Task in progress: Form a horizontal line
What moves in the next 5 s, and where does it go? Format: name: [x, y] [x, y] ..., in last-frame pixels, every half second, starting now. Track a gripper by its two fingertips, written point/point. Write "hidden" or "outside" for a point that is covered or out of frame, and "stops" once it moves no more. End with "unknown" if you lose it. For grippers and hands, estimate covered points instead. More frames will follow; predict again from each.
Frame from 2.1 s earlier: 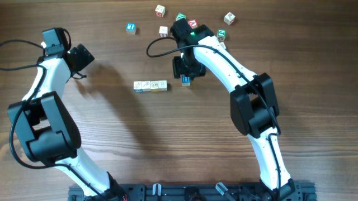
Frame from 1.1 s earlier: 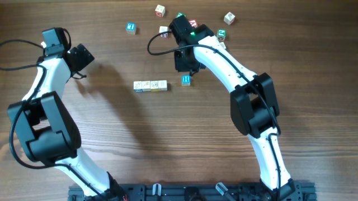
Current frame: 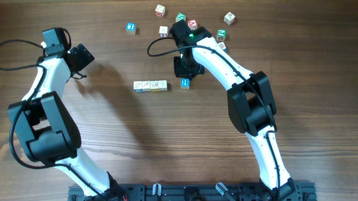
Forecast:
blue H letter block: [185, 84] [185, 84] [178, 85] [178, 85] [177, 85] [174, 85] stops
robot's right gripper: [185, 76]/[185, 76] [195, 78]/[196, 78] [185, 84]/[185, 84] [186, 83]/[187, 83] [182, 83]/[182, 83] [180, 84]/[180, 84] [178, 84]/[178, 84] [177, 84]/[178, 84] [178, 83]/[178, 83] [181, 86]/[182, 86] [185, 85]/[185, 85]

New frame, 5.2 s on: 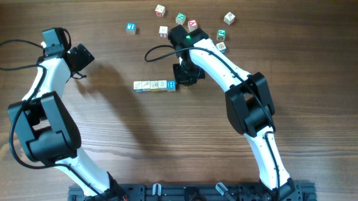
robot's right gripper: [186, 84]/[186, 84] [191, 64]/[191, 64] [188, 73]/[188, 73] [190, 81]/[190, 81] [189, 88]/[189, 88] [168, 97]/[168, 97] [171, 99]/[171, 99] [171, 99]/[171, 99] [169, 95]/[170, 95] stops

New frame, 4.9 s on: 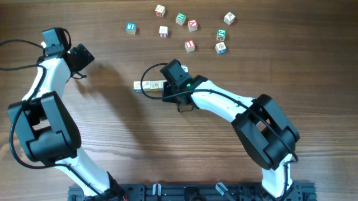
robot's left gripper: [67, 73]/[87, 58] [67, 73]/[87, 58] [67, 73]/[87, 58] [67, 73]/[87, 58] [67, 73]/[87, 58] [67, 73]/[87, 58] [67, 75]/[87, 59] [20, 44]/[46, 21] [8, 54]/[47, 36] [61, 128]/[94, 112] [65, 110]/[96, 95]
robot's right gripper: [170, 94]/[170, 94] [169, 92]/[169, 92] [170, 93]/[170, 93] [172, 94]/[172, 94] [210, 60]/[233, 65] stops

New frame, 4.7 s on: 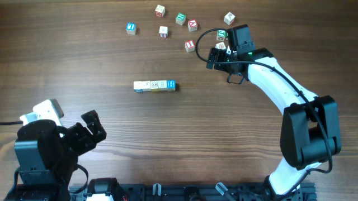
robot's left gripper: [62, 129]/[95, 113] [78, 112]/[105, 100] [79, 108]/[106, 100] [80, 105]/[106, 98] [87, 111]/[112, 102] stops
robot's right gripper: [210, 60]/[234, 65] [210, 60]/[234, 65] [210, 60]/[234, 65] [210, 60]/[234, 65] [210, 60]/[234, 65] [210, 60]/[234, 65] [210, 60]/[234, 65] [210, 58]/[234, 64] [223, 31]/[251, 37] [221, 47]/[249, 52] [246, 95]/[270, 101]

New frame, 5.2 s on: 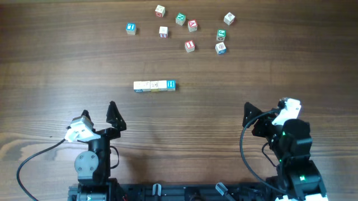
robot's right gripper: [247, 104]/[271, 109] [252, 102]/[276, 103] [254, 101]/[278, 99] [258, 101]/[281, 102] [252, 104]/[282, 100] stops

